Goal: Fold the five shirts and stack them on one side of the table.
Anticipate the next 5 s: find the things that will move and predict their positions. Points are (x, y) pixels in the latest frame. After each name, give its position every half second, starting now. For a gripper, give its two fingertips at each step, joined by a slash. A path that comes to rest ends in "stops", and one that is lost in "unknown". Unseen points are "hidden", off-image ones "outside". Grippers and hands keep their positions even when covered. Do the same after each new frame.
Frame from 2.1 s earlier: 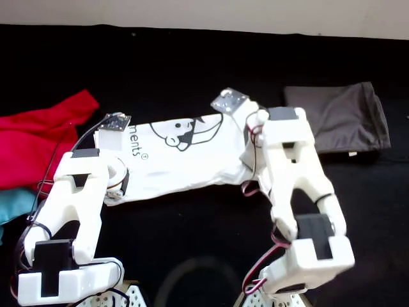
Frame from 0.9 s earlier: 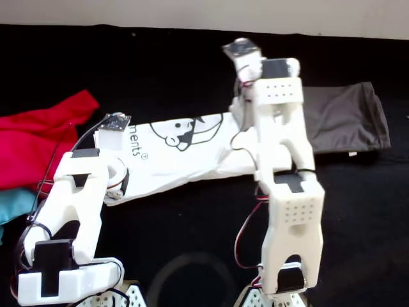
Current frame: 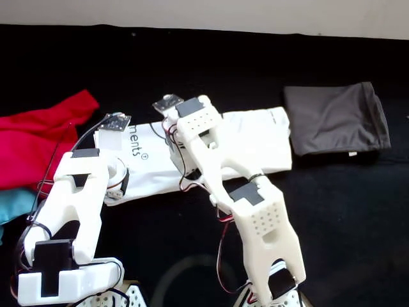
white printed shirt: (193, 154) (193, 154) (192, 154) (187, 155) (182, 155) (181, 155) (185, 154) (202, 151) (212, 149) (216, 149) (216, 150)
left gripper: (112, 180)/(119, 181) (102, 179)/(121, 179) (93, 177)/(121, 176) (92, 171)/(111, 171) (92, 166)/(102, 166) (108, 160)/(113, 161) (151, 154)/(156, 155) (199, 148)/(204, 150) (231, 144)/(236, 147) (239, 137)/(257, 148) (225, 141)/(239, 149)
right gripper: (183, 175)/(187, 172) (203, 153)/(207, 151) (224, 140)/(229, 138) (251, 160)/(256, 158) (277, 180)/(283, 179) (297, 203)/(304, 203) (307, 231)/(314, 232) (317, 243)/(323, 244) stops

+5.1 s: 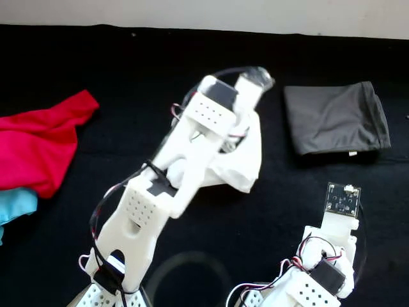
white printed shirt: (216, 150) (217, 151) (217, 151) (219, 152) (218, 152) (214, 151) (210, 144) stops
left gripper: (222, 143)/(233, 150) (248, 164)/(253, 167) (235, 135)/(240, 138) (244, 133)/(249, 136) (217, 128)/(222, 130) (188, 120)/(193, 122) (175, 109)/(180, 110) (174, 123)/(180, 125) (186, 156)/(191, 158) (207, 173)/(212, 177) (220, 169)/(225, 173)

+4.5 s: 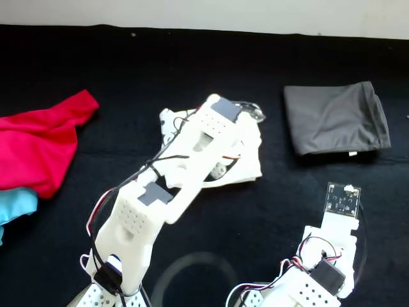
left gripper: (207, 173)/(212, 177) (220, 169)/(225, 173) (239, 167)/(244, 171) (250, 162)/(255, 165) (224, 149)/(229, 152) (188, 156)/(193, 158) (171, 168)/(176, 170) (157, 168)/(162, 170) (132, 182)/(137, 182) (127, 185)/(132, 185) (127, 185)/(132, 186)
right gripper: (320, 242)/(326, 244) (320, 242)/(326, 244) (320, 242)/(326, 244) (320, 242)/(326, 244) (319, 241)/(325, 242) (319, 231)/(326, 232) (312, 198)/(321, 199) (282, 158)/(297, 158) (247, 139)/(267, 138) (241, 134)/(256, 133) (244, 133)/(251, 133)

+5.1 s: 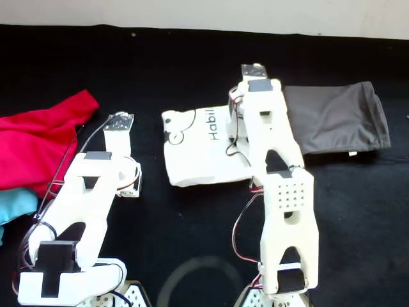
white printed shirt: (213, 145) (263, 129) (313, 114) (336, 108) (343, 109) (345, 113) (346, 114) stops
left gripper: (127, 185)/(132, 186) (127, 185)/(132, 186) (127, 185)/(132, 186) (127, 185)/(132, 186) (127, 185)/(132, 186) (127, 185)/(132, 186) (127, 185)/(132, 186) (127, 185)/(132, 186) (126, 185)/(132, 186) (109, 181)/(119, 180) (31, 170)/(65, 163)
right gripper: (244, 133)/(250, 132) (293, 110)/(299, 109) (342, 87)/(348, 86) (363, 81)/(369, 81) (365, 88)/(371, 87) (366, 91)/(380, 90) (348, 107)/(359, 106) (335, 121)/(342, 119) (337, 127)/(343, 125) (350, 106)/(356, 104) (305, 132)/(311, 129)

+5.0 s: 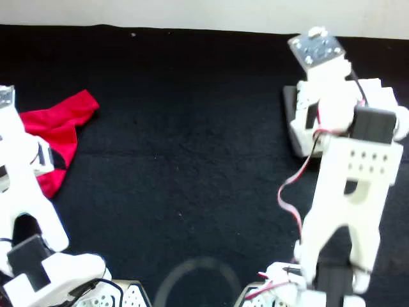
red shirt: (40, 146) (45, 146) (51, 146) (111, 157) (165, 173) (181, 182) (181, 182) (181, 182) (198, 174) (215, 166) (235, 160)
light blue shirt: (9, 185) (11, 185) (13, 184) (19, 178) (22, 174) stops
left gripper: (31, 170)/(65, 163) (59, 158)/(81, 154) (87, 146)/(98, 145) (143, 162)/(148, 164) (171, 171)/(177, 174) (107, 169)/(121, 172) (31, 188)/(43, 186) outside outside outside (50, 184)/(62, 183)
right gripper: (305, 132)/(311, 129) (303, 167)/(309, 164) (301, 202)/(307, 200) (303, 220)/(309, 218) (305, 223)/(311, 221) (302, 223)/(310, 221) (257, 212)/(272, 205) (168, 219)/(182, 203) (193, 191)/(204, 180) (219, 163)/(227, 157) (252, 140)/(258, 139)

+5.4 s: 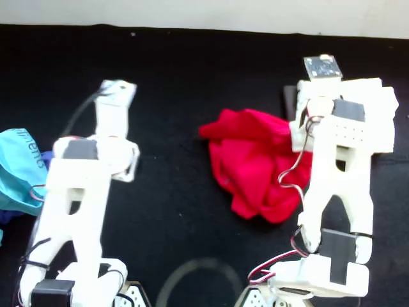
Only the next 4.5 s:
red shirt: (261, 162) (262, 162) (262, 163) (262, 163) (262, 163) (262, 163) (262, 163) (263, 163) (263, 158) (272, 160)
left gripper: (116, 168)/(127, 170) (97, 180)/(109, 180) (77, 189)/(91, 188) (61, 196)/(77, 194) (61, 196)/(77, 194) (61, 196)/(77, 194) (61, 196)/(77, 194) (64, 195)/(80, 193) (78, 191)/(94, 189) (109, 182)/(124, 183)
right gripper: (303, 140)/(309, 139) (265, 132)/(280, 129) (229, 136)/(245, 130) (206, 135)/(221, 128) (222, 124)/(233, 119) (210, 131)/(224, 123) (204, 137)/(217, 129) (221, 130)/(227, 126) (242, 109)/(248, 106) (295, 116)/(302, 114)

